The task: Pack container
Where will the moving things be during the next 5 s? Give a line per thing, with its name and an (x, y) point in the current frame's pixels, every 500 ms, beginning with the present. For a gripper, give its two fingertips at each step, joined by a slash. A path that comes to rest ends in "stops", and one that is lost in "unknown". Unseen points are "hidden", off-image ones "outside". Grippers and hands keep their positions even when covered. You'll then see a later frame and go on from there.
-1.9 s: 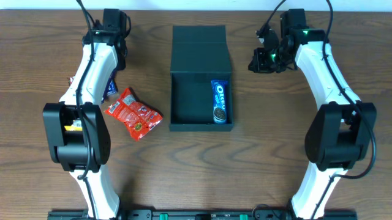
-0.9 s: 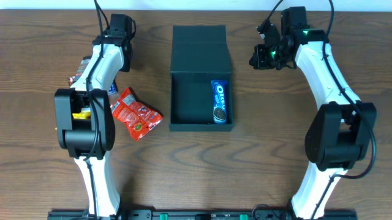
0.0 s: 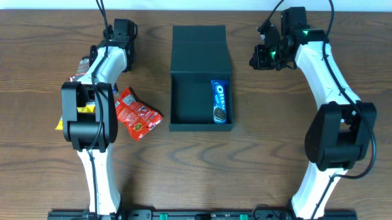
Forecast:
black snack packet: (89, 71) (86, 72) (95, 65) (113, 56) (136, 64) (157, 81) (157, 81) (157, 81) (157, 81) (158, 83) (159, 86)
dark blue Dairy Milk bar: (109, 86) (111, 88) hidden hidden (125, 81) stops
red and green KitKat bar: (88, 73) hidden hidden hidden (102, 71) stops
robot's left gripper: (91, 58)/(112, 62) (88, 65)/(100, 66) (100, 63)/(100, 63) (110, 22)/(110, 22) (141, 25)/(142, 25) (184, 56)/(184, 56) (149, 54)/(173, 56) (137, 60)/(164, 53) (143, 74)/(167, 63) (145, 71)/(170, 62) (149, 82)/(172, 74)
robot's right gripper: (251, 63)/(251, 63) (251, 63)/(251, 63) (251, 63)/(251, 63) (251, 63)/(251, 63) (257, 63)/(257, 63) (266, 69)/(266, 69) (266, 71)/(266, 71) (265, 71)/(265, 71) stops

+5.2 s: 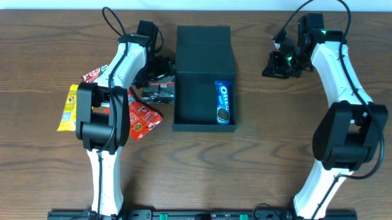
black snack packet: (159, 86) (159, 86) (159, 85) (157, 80) (167, 70) (194, 88) (201, 103) (201, 105) stops
robot's left gripper: (149, 83)/(172, 74) (149, 83)/(167, 79) (152, 83)/(163, 81) (153, 84)/(157, 83) (160, 61)/(163, 60) (192, 86)/(193, 86) (192, 91)/(210, 91) (204, 84)/(205, 84) (207, 100)/(207, 100) (211, 101)/(212, 101) (208, 102)/(209, 102)
robot's right gripper: (264, 74)/(264, 74) (264, 74)/(264, 74) (264, 74)/(264, 74) (264, 74)/(264, 74) (264, 74)/(264, 74) (283, 70)/(283, 70) stops

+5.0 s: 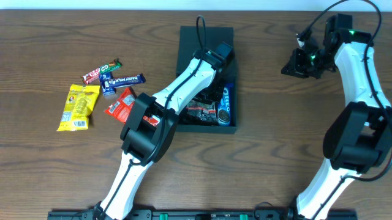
dark blue Dairy Milk bar: (125, 81) (125, 81) (125, 81) (125, 81) (125, 81) hidden hidden hidden hidden (126, 82) (127, 69)
robot's left gripper: (208, 102)/(209, 102) (192, 59)/(196, 60) (115, 64)/(117, 63) (126, 88)/(129, 78) (130, 81)/(132, 70) (129, 83)/(131, 70) (131, 85)/(133, 72) (129, 84)/(132, 71) (132, 85)/(135, 73) (132, 82)/(135, 76) (127, 78)/(132, 73)

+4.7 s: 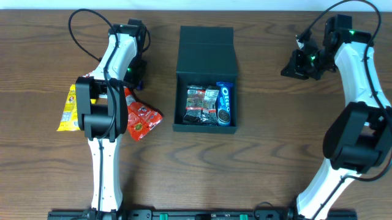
dark blue Dairy Milk bar: (126, 82) (127, 60) (148, 76) (169, 91) (185, 104) stops
robot's left gripper: (131, 87)/(134, 81) (129, 61)/(135, 56) (188, 71)/(196, 73) (186, 94)/(194, 96) (184, 105)/(191, 108) (181, 103)/(194, 107) (175, 73)/(192, 77) (91, 62)/(114, 54) (100, 69)/(120, 57) (88, 57)/(114, 48) (70, 35)/(97, 50)
robot's right gripper: (282, 73)/(282, 73) (282, 73)/(282, 73) (299, 73)/(299, 73) (299, 75)/(299, 75) (299, 75)/(299, 75) (298, 76)/(298, 76) (298, 77)/(298, 77) (293, 76)/(293, 76) (277, 73)/(277, 73) (276, 73)/(276, 73) (275, 76)/(275, 76)

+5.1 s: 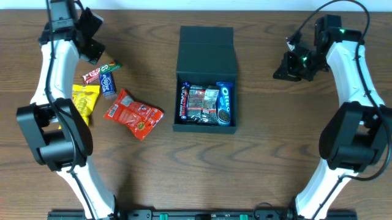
red and green KitKat bar: (102, 71) (102, 71) (102, 71) (102, 71) (102, 71) (102, 71) (102, 72) (103, 68) (107, 60) (126, 58) (146, 60)
robot's left gripper: (69, 33)/(95, 50) (86, 41)/(106, 60) (91, 49)/(110, 67) (96, 50)/(113, 69) (99, 55)/(114, 71) (104, 60)/(116, 73) (106, 63)/(114, 71) (108, 61)/(111, 65) (105, 48)/(109, 51) (103, 28)/(108, 29) (149, 51)/(155, 50)
robot's right gripper: (274, 76)/(274, 76) (267, 77)/(267, 77) (267, 75)/(267, 75) (267, 75)/(267, 75) (267, 75)/(267, 75) (267, 75)/(267, 75) (267, 76)/(267, 76) (267, 76)/(267, 76) (267, 76)/(267, 76) (267, 74)/(267, 74) (271, 68)/(271, 68)

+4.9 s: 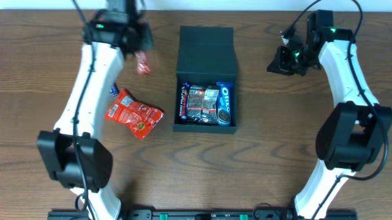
red and green KitKat bar: (141, 57) (163, 75) (185, 92) (184, 97) (181, 101) stops
robot's left gripper: (137, 38)/(142, 38) (182, 71)/(187, 71) (188, 86)/(193, 86) (184, 91)/(189, 91) (180, 89)/(195, 90) (185, 87)/(190, 88) (133, 64)/(141, 62) (105, 89)/(120, 83) (119, 112)/(136, 99) (126, 111)/(144, 95) (128, 118)/(145, 104)

